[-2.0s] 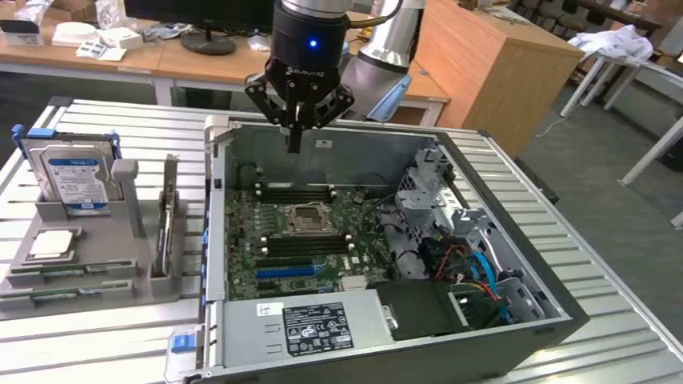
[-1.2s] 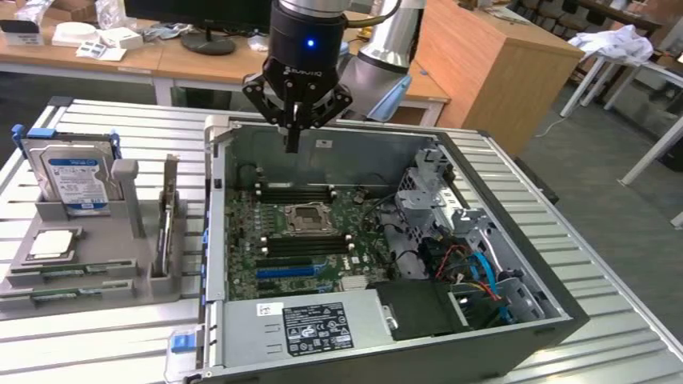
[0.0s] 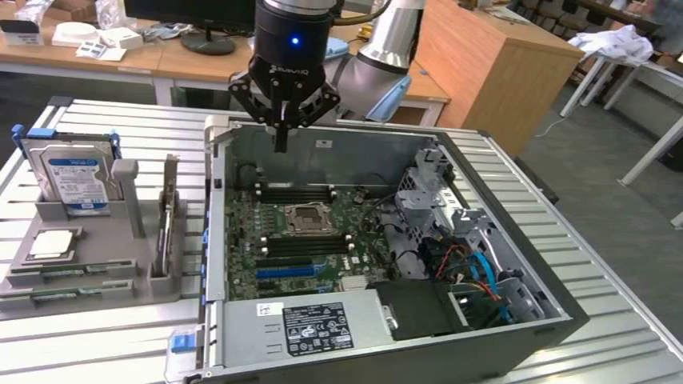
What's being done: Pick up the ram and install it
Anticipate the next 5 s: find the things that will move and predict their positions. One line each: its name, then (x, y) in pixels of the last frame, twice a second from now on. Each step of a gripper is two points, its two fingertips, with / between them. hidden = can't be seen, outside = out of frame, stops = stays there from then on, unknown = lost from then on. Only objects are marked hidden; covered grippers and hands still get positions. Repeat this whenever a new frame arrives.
gripper: (278, 147)/(277, 147) (271, 147)/(270, 147) (263, 147)/(263, 147) (254, 146)/(254, 146) (245, 146)/(245, 146) (237, 146)/(236, 146) (228, 145)/(227, 145) (219, 145)/(218, 145) (210, 145)/(209, 145) (200, 144)/(200, 144) (190, 144)/(190, 144)

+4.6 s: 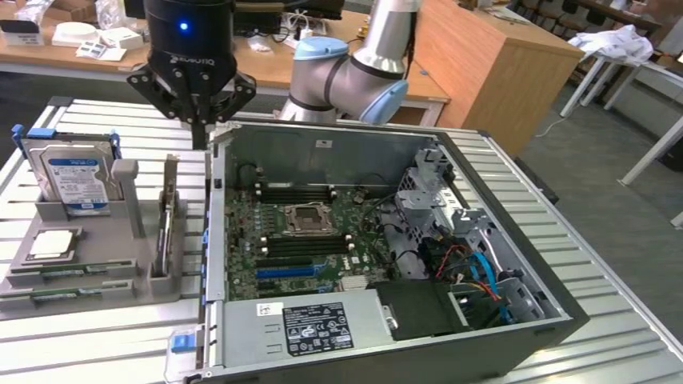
gripper: (199, 144)/(198, 144) (188, 144)/(187, 144) (175, 144)/(174, 144) (163, 144)/(162, 144) (150, 144)/(150, 144) (137, 143)/(137, 143) (124, 143)/(124, 143) (112, 143)/(111, 143) (100, 143)/(99, 143) (89, 143)/(88, 142) (83, 143)/(83, 143)

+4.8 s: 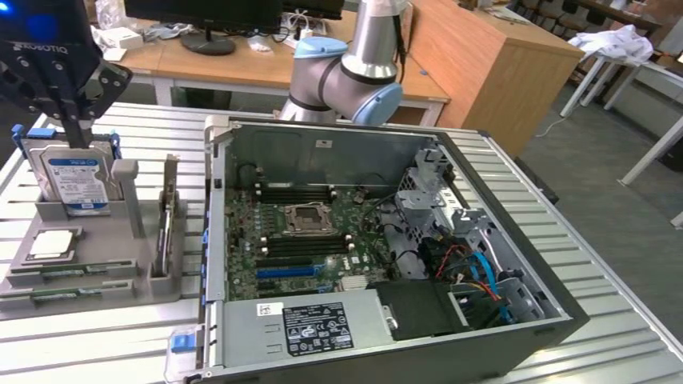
gripper: (84, 143)/(84, 142) (83, 143)/(83, 143) (82, 143)/(82, 143) (82, 145)/(81, 145) (80, 148)/(79, 148) (78, 151)/(78, 151) (77, 154)/(76, 154) stops

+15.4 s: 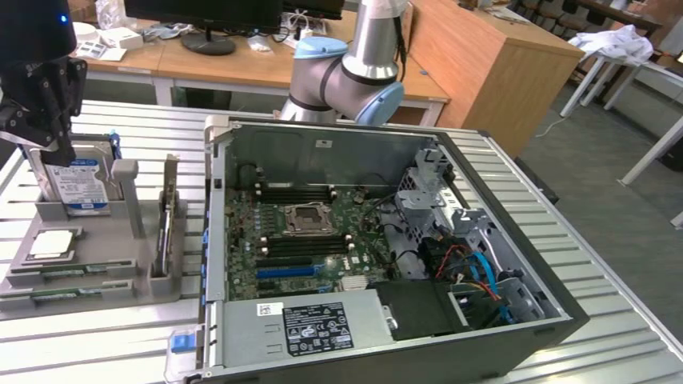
gripper: (63, 161)/(62, 161) (64, 159)/(61, 162) (68, 155)/(57, 167) (69, 158)/(59, 169) (71, 164)/(61, 176) (73, 171)/(63, 183) (74, 178)/(65, 190) (75, 184)/(67, 197) (77, 191)/(68, 203) (79, 198)/(71, 211) (81, 205)/(73, 218)

